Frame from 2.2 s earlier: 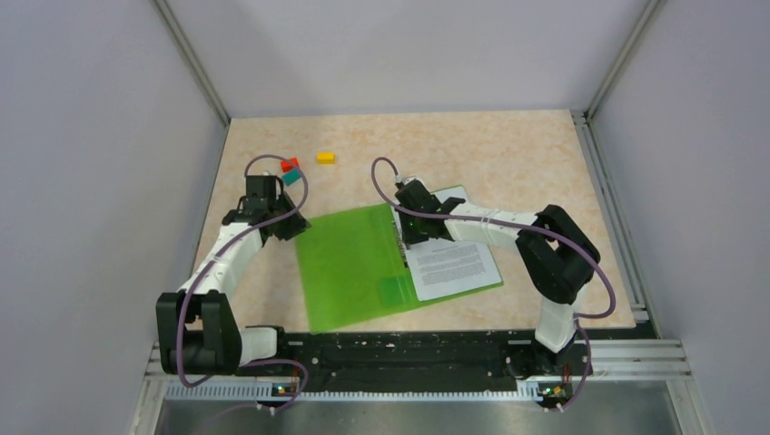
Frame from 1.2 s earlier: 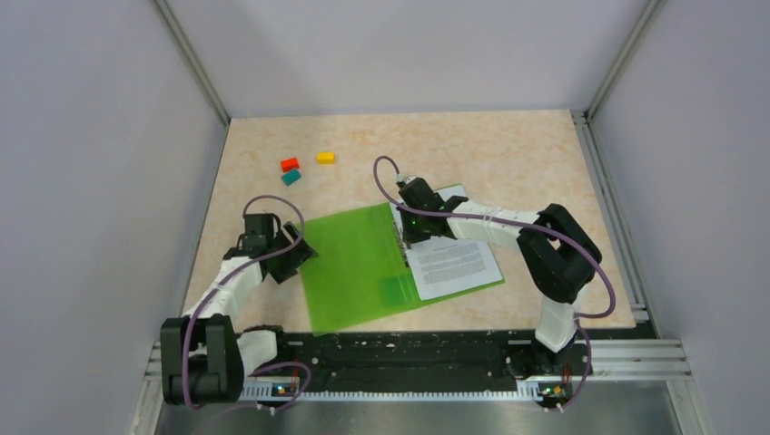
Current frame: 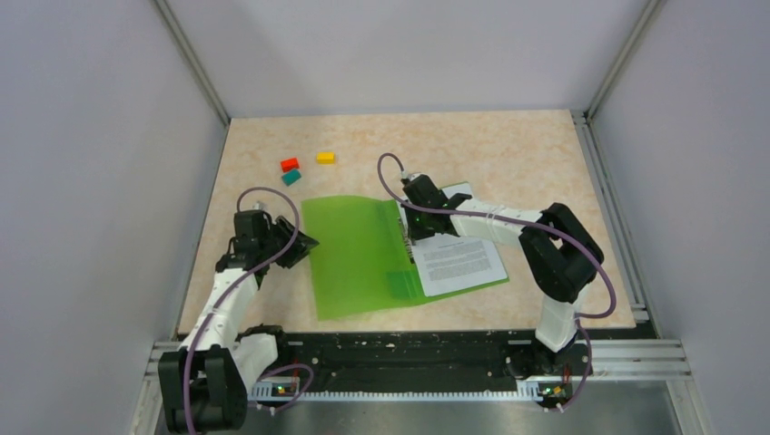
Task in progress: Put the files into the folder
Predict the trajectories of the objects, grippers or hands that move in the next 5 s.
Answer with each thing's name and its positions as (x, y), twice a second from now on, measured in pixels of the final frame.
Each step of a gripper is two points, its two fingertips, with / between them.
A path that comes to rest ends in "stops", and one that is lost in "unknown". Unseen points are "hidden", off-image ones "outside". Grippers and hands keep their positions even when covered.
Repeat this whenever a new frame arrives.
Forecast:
green plastic folder: (399, 251) (399, 250) (399, 250) (399, 250) (398, 251) (396, 249) (391, 241) stops
white printed paper sheets: (450, 240) (450, 240) (450, 240) (449, 241) (448, 243) (446, 242) (436, 234) stops
robot's left gripper: (310, 251)/(318, 242) (312, 243)/(320, 233) (318, 241)/(324, 231) (319, 237)/(319, 237) (317, 238)/(317, 238) (315, 237)/(315, 237) (312, 223)/(312, 223) stops
robot's right gripper: (410, 235)/(412, 235) (410, 235)/(412, 235) (408, 236)/(410, 236) (408, 237)/(410, 237) (410, 247)/(411, 247) (408, 247)/(410, 247) (402, 243)/(407, 242) (404, 235)/(409, 234) (384, 222)/(388, 220) (387, 229)/(390, 227) (388, 232)/(391, 230)

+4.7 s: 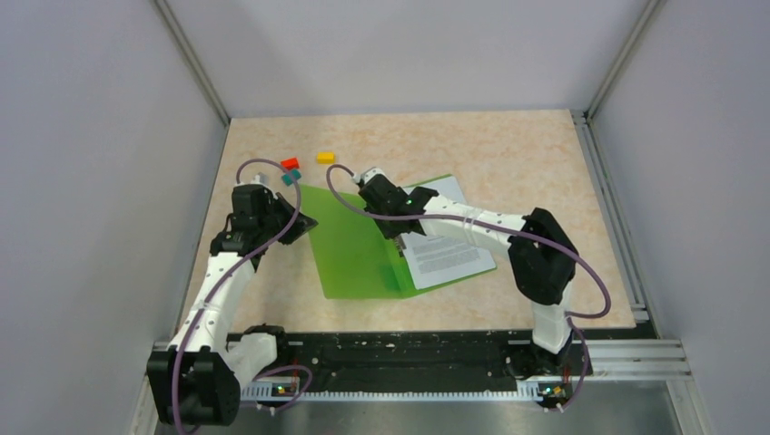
robot's left gripper: (316, 222)/(316, 222) (316, 223)/(316, 223) (313, 223)/(313, 223) (312, 225)/(312, 225) (311, 226)/(311, 226) (312, 226)/(312, 226) (311, 228)/(311, 228) (311, 228)/(311, 228) (311, 229)/(311, 229) (311, 231)/(311, 231) (312, 238)/(312, 238)
robot's right gripper: (388, 229)/(391, 227) (388, 233)/(390, 232) (394, 237)/(395, 236) (396, 241)/(397, 241) (400, 248)/(401, 247) (401, 249)/(401, 249) (403, 247)/(404, 247) stops

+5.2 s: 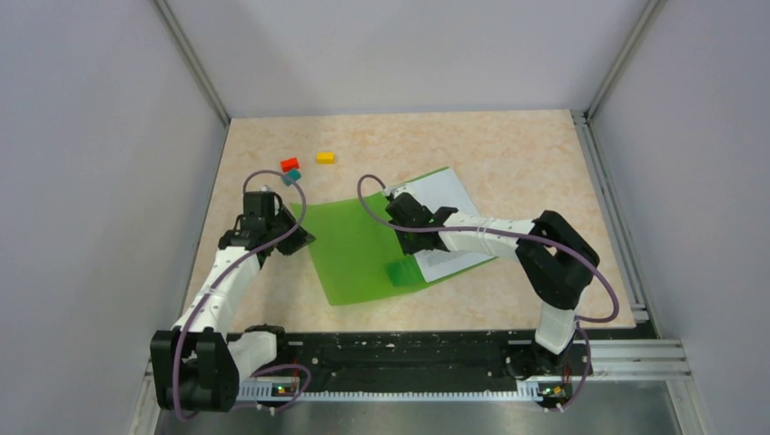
robot's right gripper: (409, 245)/(409, 245) (422, 247)/(422, 247) (414, 242)/(415, 241) (391, 216)/(395, 214) (393, 229)/(397, 226) (394, 227)/(395, 226) (400, 238)/(401, 237) (404, 243)/(404, 243) stops

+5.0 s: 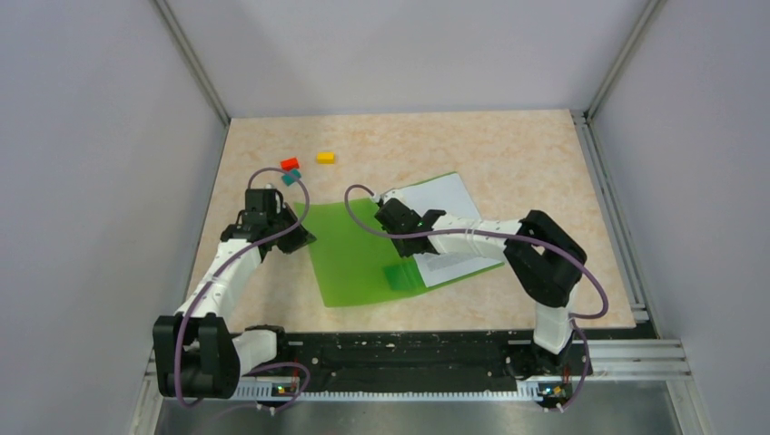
robot's right gripper: (408, 246)/(409, 245) (408, 247)/(408, 247) (406, 248)/(406, 247) (405, 247)/(405, 247) (403, 247)/(403, 246) (398, 248)/(399, 247) stops

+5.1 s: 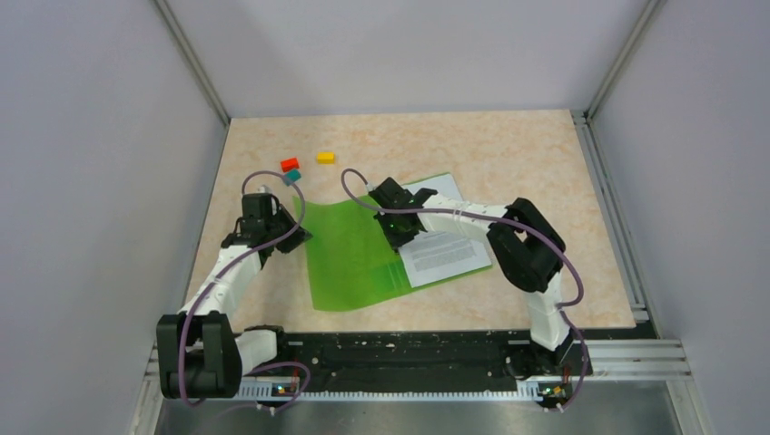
green plastic folder: (389, 242) (387, 242) (391, 242) (392, 242) (382, 233) (395, 229) (412, 232) (409, 233) (410, 239) stops
white printed paper sheets: (433, 231) (433, 232) (437, 234) (438, 239) (422, 240) stops
robot's left gripper: (312, 235)/(312, 235) (311, 233)/(311, 233) (310, 232)/(310, 232) (316, 222)/(316, 222) (309, 192)/(309, 192) (340, 188)/(347, 184) (384, 186)/(398, 180) (407, 202)/(420, 196) (409, 232)/(422, 226) (398, 230)/(415, 228) (373, 183)/(402, 183)
robot's right gripper: (393, 251)/(394, 251) (390, 249)/(391, 248) (392, 250)/(392, 250) (388, 249)/(388, 248) (449, 223)/(453, 223) (451, 232)/(459, 235) (444, 232)/(452, 235) (460, 222)/(473, 227) (470, 219)/(485, 225) (464, 214)/(479, 219) (446, 188)/(472, 194)

